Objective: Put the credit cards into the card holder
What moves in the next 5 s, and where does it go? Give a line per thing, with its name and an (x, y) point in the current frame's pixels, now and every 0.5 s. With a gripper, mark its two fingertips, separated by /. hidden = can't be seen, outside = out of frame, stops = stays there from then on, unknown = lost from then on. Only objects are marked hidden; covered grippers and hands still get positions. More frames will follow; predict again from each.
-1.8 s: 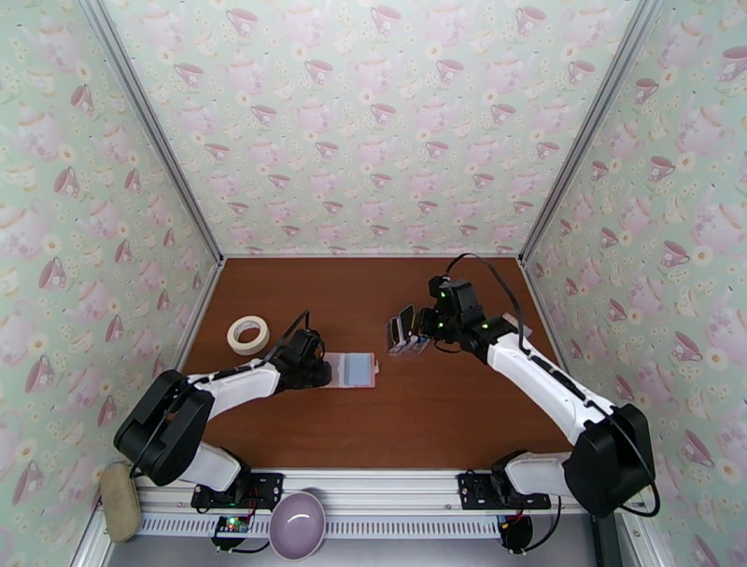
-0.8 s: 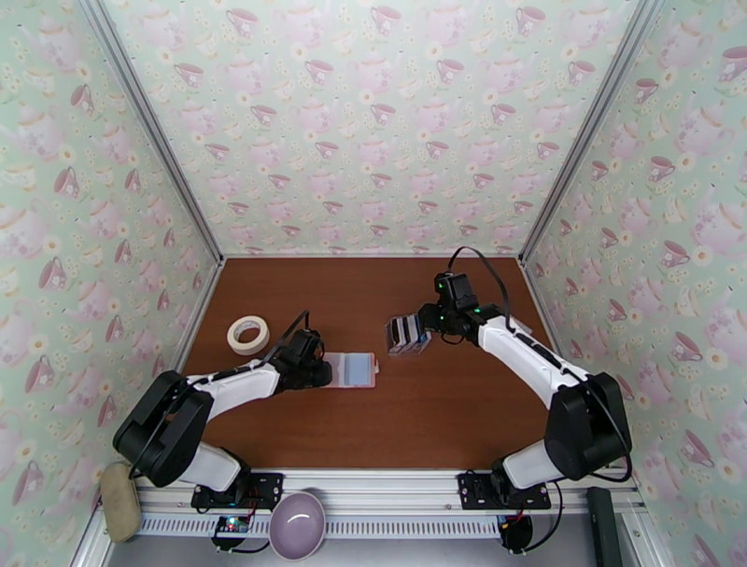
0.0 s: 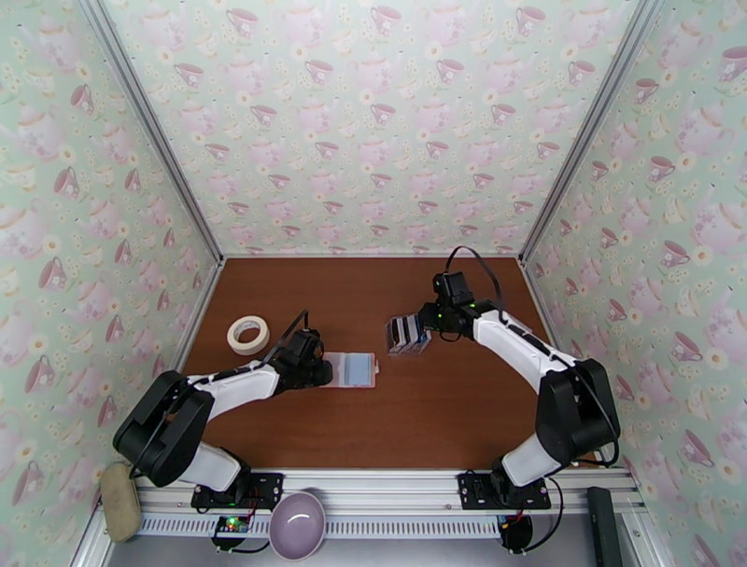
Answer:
right gripper: (419, 323)/(419, 316) (417, 324)/(417, 316) (411, 329)/(412, 321) (405, 330)/(407, 322) (406, 331)/(408, 323) (406, 331)/(408, 323) (408, 330)/(410, 322) (412, 328)/(415, 320) stops

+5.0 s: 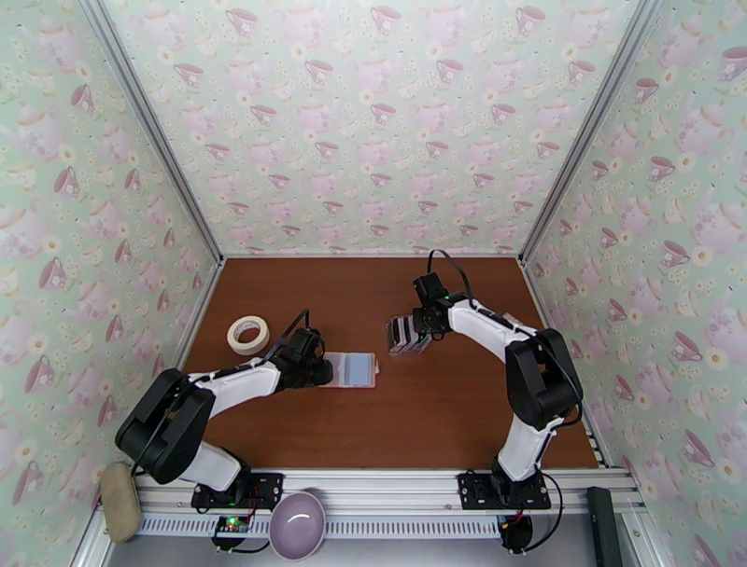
black credit card: (417, 329) (418, 330) (419, 330) (419, 330) (419, 330) (419, 330) (419, 330) (414, 329) (396, 336) (369, 350) (356, 360)
right gripper: (414, 330)/(417, 322) (416, 330)/(418, 322) (417, 329)/(419, 321) (418, 332)/(419, 324) (419, 334)/(420, 326) (419, 332)/(420, 326) (419, 331)/(420, 325) (415, 331)/(416, 326) (401, 339)/(402, 335) (376, 358)/(376, 353) (362, 368)/(362, 364)

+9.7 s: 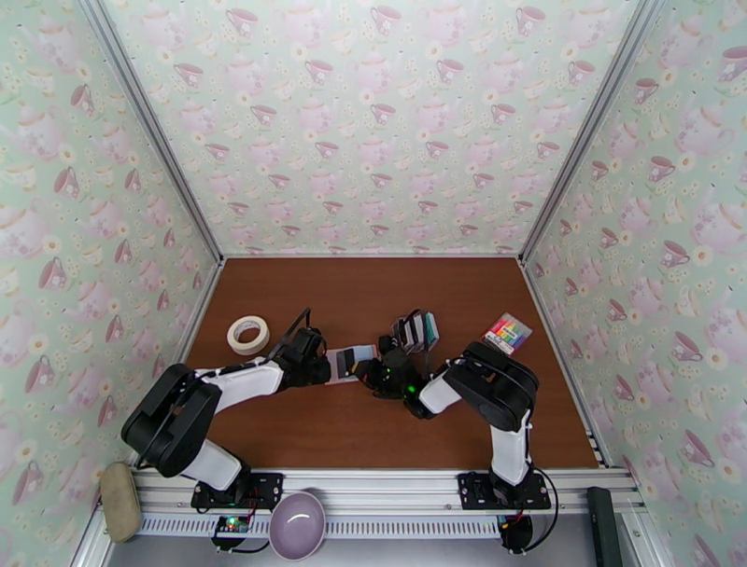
right gripper: (351, 371)/(351, 366) (353, 369)/(353, 362) (354, 366)/(354, 358) (354, 367)/(354, 359) (354, 366)/(354, 359) (354, 366)/(354, 358) (354, 365)/(354, 358) (352, 364)/(352, 357) (346, 363)/(346, 356) (343, 361)/(343, 354) (351, 357)/(351, 350)

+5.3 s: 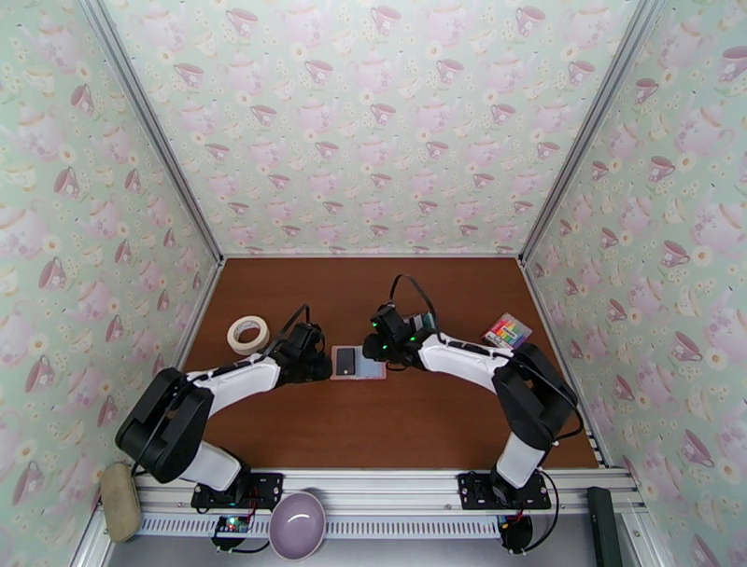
left gripper: (330, 372)/(329, 362) (339, 371)/(338, 361) (347, 370)/(346, 360) (348, 373)/(347, 362) stops

